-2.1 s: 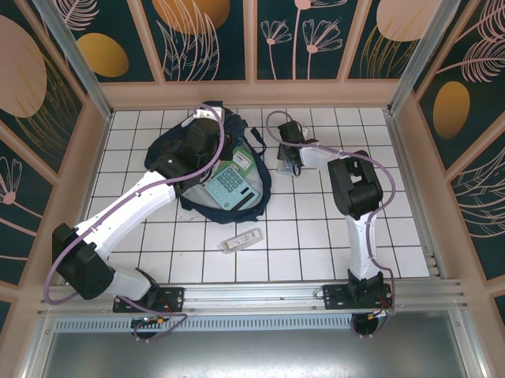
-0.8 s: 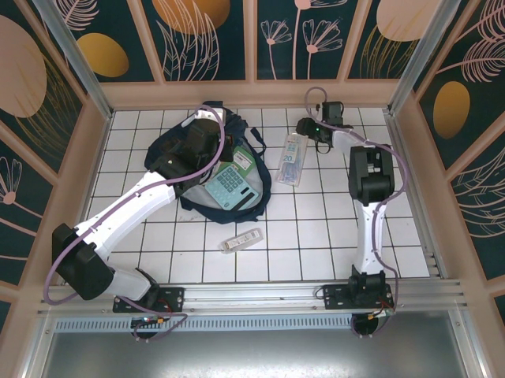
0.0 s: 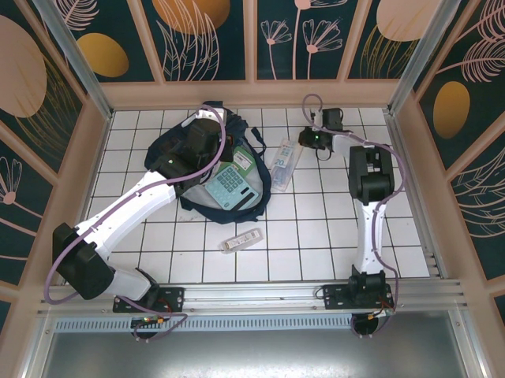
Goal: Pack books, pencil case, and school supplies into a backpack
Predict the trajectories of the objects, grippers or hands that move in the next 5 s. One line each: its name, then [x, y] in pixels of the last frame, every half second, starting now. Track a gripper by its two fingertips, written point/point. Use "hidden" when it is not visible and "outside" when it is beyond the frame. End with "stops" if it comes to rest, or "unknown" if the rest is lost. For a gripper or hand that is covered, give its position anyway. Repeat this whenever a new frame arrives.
clear pack of blue pens: [285, 165] [290, 159] [281, 151] [255, 168] [240, 183] [235, 187] [235, 187] [233, 188] [228, 188] [219, 185] [216, 184]
teal calculator: [231, 190] [231, 190] [231, 190] [229, 191] [227, 193] [226, 195] [226, 195] [224, 195] [219, 196] [209, 193] [204, 191]
right gripper: [300, 139]/[299, 143] [306, 130]/[306, 133] [286, 125]/[286, 128] [256, 135]/[256, 138] [237, 142]/[237, 150] [232, 147]/[232, 161] [241, 180]/[241, 187] [242, 197]/[243, 201] [233, 200]/[234, 204] [219, 193]/[219, 197] [220, 202]/[222, 208]

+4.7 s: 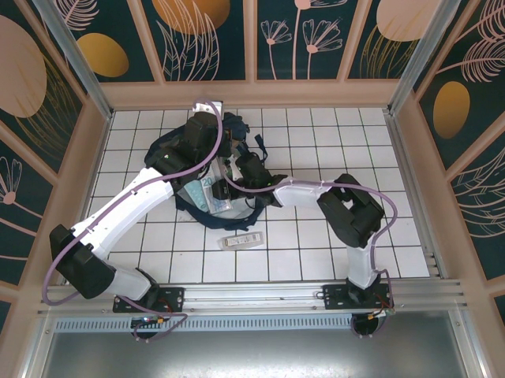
small clear case with white label: [241, 241] [241, 241] [241, 241] [239, 240] [236, 239] [239, 236] [254, 198] [244, 173] [247, 180] [252, 187] [252, 187]
left gripper: [230, 137]/[232, 140] [232, 137]/[233, 140] [233, 136]/[235, 139] [234, 136]/[235, 139] [234, 136]/[235, 139] [234, 136]/[235, 139] [233, 135]/[234, 139] [232, 135]/[234, 139] [232, 135]/[234, 139] [237, 141]/[239, 146] [236, 150]/[239, 162]
right gripper: [212, 189]/[213, 193] [224, 210]/[228, 218] [237, 231]/[242, 244] [235, 244]/[243, 255] [234, 249]/[241, 258] [240, 248]/[245, 254] [251, 210]/[255, 218] [238, 180]/[241, 187] [238, 178]/[240, 190] [249, 175]/[249, 189] [259, 173]/[258, 187]

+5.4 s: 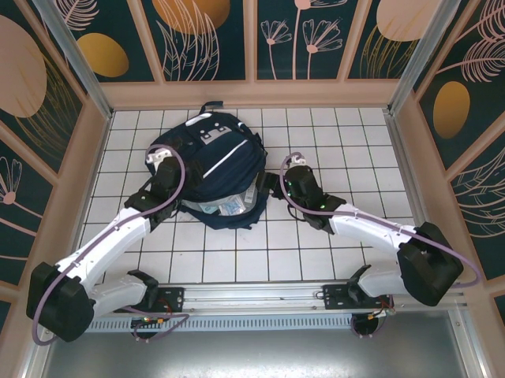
navy blue backpack: [209, 168] [211, 164] [213, 160] stops
clear pack of blue pens: [223, 186] [229, 180] [235, 174] [241, 170] stops
small clear case with white label: [252, 187] [256, 177] [258, 172] hidden [264, 166] stops
teal calculator: [207, 191] [213, 186] [220, 182] [226, 179] hidden [226, 179] hidden hidden hidden hidden hidden
left gripper: [198, 164]/[204, 175] [193, 172]/[196, 177] [188, 176]/[190, 179] [183, 178]/[185, 180] [178, 181]/[180, 183] [178, 181]/[181, 183] [178, 181]/[181, 183] [178, 182]/[180, 184] [178, 182]/[180, 185] [181, 183]/[186, 188] [188, 185]/[197, 192]
right gripper: [260, 173]/[256, 187] [257, 167]/[255, 174] [255, 162]/[254, 166] [243, 169]/[243, 175] [199, 203]/[205, 216] [179, 210]/[185, 222] [178, 202]/[181, 206] [190, 205]/[193, 209] [201, 208]/[204, 212] [211, 210]/[213, 214] [220, 211]/[222, 215]

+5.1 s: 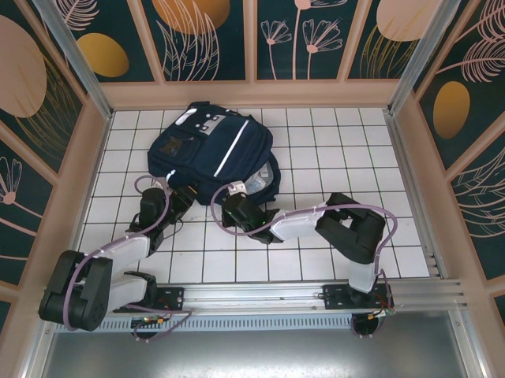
small clear case with white label: [264, 166] [264, 166] [264, 166] [264, 166] hidden hidden [256, 174] hidden hidden hidden [256, 174]
left gripper: [189, 185]/[199, 193] [204, 185]/[213, 193] [213, 188]/[219, 194] [209, 192]/[212, 196] [201, 194]/[204, 198] [202, 191]/[208, 198] [204, 191]/[212, 201] [209, 202]/[213, 212] [212, 202]/[215, 212] [215, 202]/[218, 211] [218, 203]/[219, 211]
right gripper: [222, 211]/[223, 215] [222, 211]/[223, 215] [222, 211]/[224, 215] [228, 209]/[230, 213] [236, 206]/[237, 210] [226, 209]/[228, 213] [223, 208]/[224, 213] [243, 187]/[244, 199] [246, 188]/[247, 200] [250, 189]/[250, 200] [252, 190]/[252, 201]

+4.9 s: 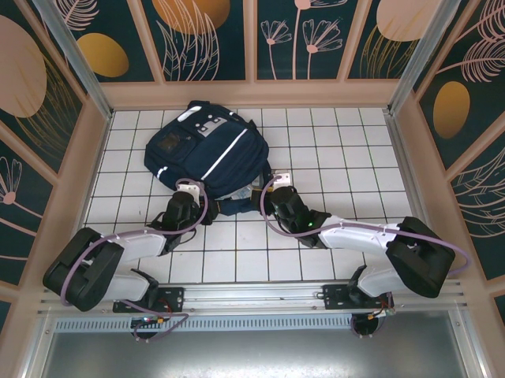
left gripper: [218, 202]/[219, 211] [218, 206]/[219, 209] [215, 207]/[216, 210] [214, 209]/[215, 212] [231, 208]/[232, 211] [250, 206]/[251, 209] [262, 202]/[263, 205] [268, 196]/[270, 201] [252, 189]/[256, 201] [246, 196]/[248, 203] [241, 202]/[242, 206]
right gripper: [252, 190]/[252, 201] [252, 190]/[252, 201] [252, 186]/[252, 198] [264, 150]/[260, 162] [261, 158]/[259, 166] [259, 166]/[258, 170] [265, 165]/[262, 174] [270, 169]/[267, 181] [271, 188]/[270, 199] [262, 195]/[263, 206] [255, 201]/[258, 211]

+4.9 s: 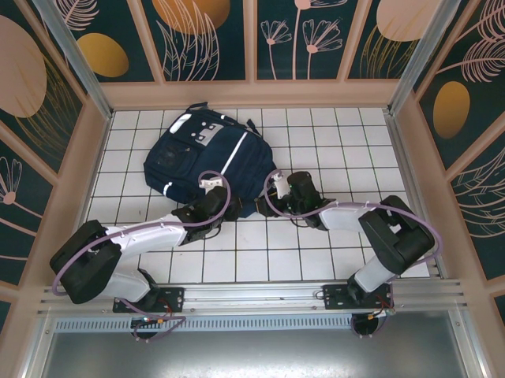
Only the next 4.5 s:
navy blue backpack: [211, 162] [211, 162] [211, 163] [211, 164] [212, 164] [213, 165] [211, 166] [208, 167] [204, 170] [203, 170]
left gripper: [241, 202]/[242, 206] [241, 202]/[242, 206] [249, 195]/[255, 207] [236, 198]/[241, 207] [224, 201]/[228, 207] [212, 204]/[215, 207] [225, 207]/[227, 211] [226, 209]/[229, 213] [206, 213]/[208, 216] [191, 210]/[194, 213]
right gripper: [255, 200]/[258, 212] [258, 202]/[260, 206] [259, 204]/[260, 208] [259, 204]/[261, 208] [259, 205]/[261, 209] [260, 206]/[261, 209] [251, 210]/[252, 214] [245, 210]/[247, 214] [252, 199]/[254, 208] [256, 198]/[260, 209]

